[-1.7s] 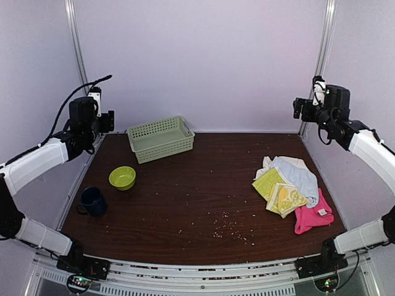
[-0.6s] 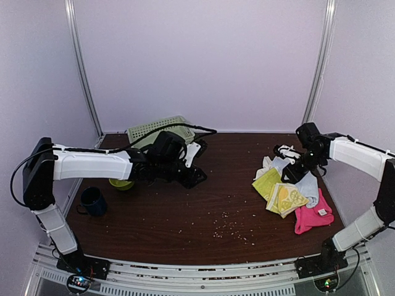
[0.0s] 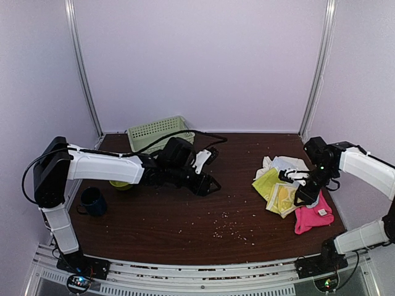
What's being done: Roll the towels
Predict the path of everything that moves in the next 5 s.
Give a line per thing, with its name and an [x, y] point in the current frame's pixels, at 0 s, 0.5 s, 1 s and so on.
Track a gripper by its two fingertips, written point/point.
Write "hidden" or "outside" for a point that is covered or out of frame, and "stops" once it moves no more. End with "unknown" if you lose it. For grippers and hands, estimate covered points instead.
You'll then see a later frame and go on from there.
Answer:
green and white patterned towel: [280, 192] [280, 192] [279, 192] [278, 192] [272, 187] [260, 184] [240, 186] [229, 187] stops
robot's left gripper: [212, 183]/[220, 188] [213, 183]/[221, 189] [220, 196]/[224, 200] [214, 199]/[220, 203] [207, 186]/[213, 192] [169, 165]/[180, 171] [151, 159]/[161, 163] [182, 204]/[186, 209] [209, 227]/[211, 236] [205, 227]/[205, 234] [204, 226]/[204, 226]
robot's right gripper: [295, 204]/[298, 197] [291, 213]/[293, 204] [290, 207]/[292, 197] [292, 210]/[293, 204] [293, 213]/[294, 209] [245, 116]/[245, 116] [239, 121]/[239, 121] [261, 151]/[261, 151] [263, 153]/[263, 153] stops

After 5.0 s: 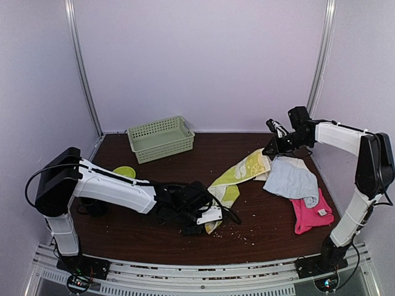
green and white patterned towel: [231, 187] [226, 169] [221, 151] [211, 148] [196, 170] [199, 190] stops
robot's left gripper: [203, 223]/[203, 223] [163, 119]/[163, 119] [153, 156]/[153, 156] [149, 177]/[149, 177] [136, 133]/[136, 133] [154, 156]/[154, 156] [151, 168]/[151, 168] [152, 167]/[152, 167] [152, 169]/[152, 169] stops
robot's right gripper: [264, 152]/[264, 152] [277, 100]/[277, 100] [275, 120]/[275, 120] [278, 147]/[278, 147] [274, 139]/[276, 141] [270, 149]/[274, 149] [255, 175]/[256, 172] [254, 185]/[256, 180] [253, 186]/[255, 180] [252, 184]/[254, 179] [253, 182]/[253, 182]

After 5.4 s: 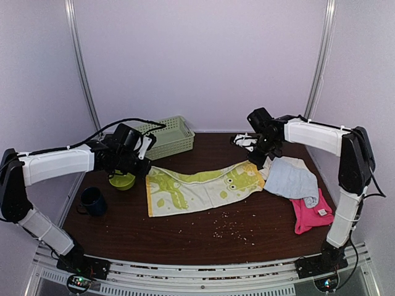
green and white patterned towel: [203, 189] [199, 153] [194, 184] [195, 215] [199, 209] [201, 199] [202, 201] [203, 205] [204, 208] [206, 210] [207, 212]
robot's left gripper: [150, 168]/[150, 168] [130, 140]/[130, 140] [102, 160]/[102, 160] [125, 189]/[125, 189] [136, 186]/[136, 186] [139, 177]/[139, 177] [140, 183]/[140, 183] [139, 187]/[139, 187] [138, 192]/[138, 192] [140, 200]/[140, 200] [140, 208]/[140, 208]
robot's right gripper: [251, 160]/[251, 160] [264, 120]/[265, 120] [281, 154]/[281, 153] [262, 180]/[262, 180] [253, 171]/[254, 171] [254, 166]/[254, 166] [258, 169]/[258, 169] [260, 171]/[261, 171] [265, 181]/[265, 181] [269, 189]/[269, 189] [271, 202]/[271, 202]

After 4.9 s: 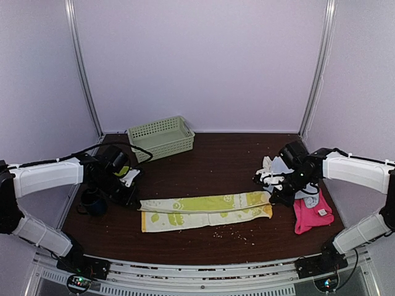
green and white patterned towel: [207, 212] [207, 213] [208, 214] [208, 215] [209, 217] [212, 221] [214, 223] [214, 223] [210, 216] [206, 209] [207, 208]
robot's left gripper: [140, 207]/[140, 207] [142, 217]/[142, 217] [143, 222]/[143, 222] [143, 226]/[143, 226] [142, 220]/[142, 220] [143, 230]/[143, 230] [139, 232]/[145, 235] [165, 217]/[165, 217] [160, 214]/[160, 214] [157, 190]/[157, 190] [148, 197]/[148, 197]
robot's right gripper: [271, 201]/[271, 201] [273, 206]/[273, 206] [274, 211]/[274, 211] [274, 215]/[274, 215] [275, 209]/[275, 209] [279, 216]/[279, 216] [284, 224]/[283, 216] [268, 207]/[269, 204] [266, 216]/[268, 208] [257, 204]/[259, 197] [257, 201]/[259, 196]

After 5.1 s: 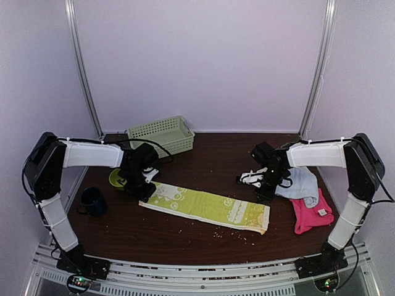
green and white patterned towel: [207, 207] [210, 206] [216, 203] [215, 204] [215, 205] [210, 207] [209, 208] [209, 209] [210, 209] [212, 210] [214, 207]
robot's left gripper: [147, 201]/[147, 201] [157, 192]/[157, 192] [162, 180]/[164, 182] [165, 170]/[166, 171] [178, 172]/[178, 172] [191, 163]/[191, 163] [185, 150]/[190, 153] [177, 189]/[177, 189] [192, 159]/[192, 159] [198, 166]/[198, 166] [208, 163]/[208, 163]
robot's right gripper: [257, 202]/[259, 197] [264, 212]/[266, 207] [265, 227]/[265, 222] [256, 211]/[256, 206] [258, 225]/[257, 222] [239, 243]/[238, 239] [244, 225]/[243, 221] [238, 184]/[239, 181] [249, 173]/[251, 170] [253, 171]/[256, 168] [254, 168]/[257, 165]

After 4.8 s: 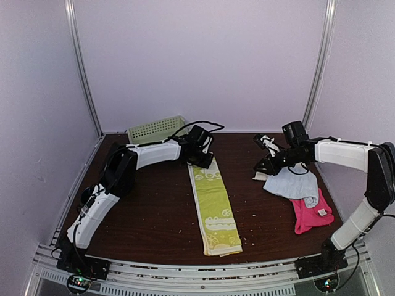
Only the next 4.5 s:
green and white patterned towel: [214, 207] [214, 207] [214, 207] [214, 207] [217, 204] [223, 201] [229, 202] [226, 202] [219, 202] [208, 206]
robot's left gripper: [209, 163]/[209, 163] [194, 144]/[207, 151] [214, 211]/[218, 230] [213, 243]/[214, 256] [218, 250]/[219, 256] [248, 246]/[248, 247] [238, 230]/[241, 246] [209, 156]/[209, 156] [197, 175]/[197, 175] [167, 200]/[167, 200]
robot's right gripper: [254, 168]/[257, 166] [258, 158]/[262, 154] [263, 167]/[267, 163] [261, 171]/[265, 166] [262, 172]/[265, 167] [269, 159]/[273, 154] [277, 178]/[280, 172] [255, 220]/[255, 216] [259, 236]/[259, 233] [263, 216]/[262, 212]

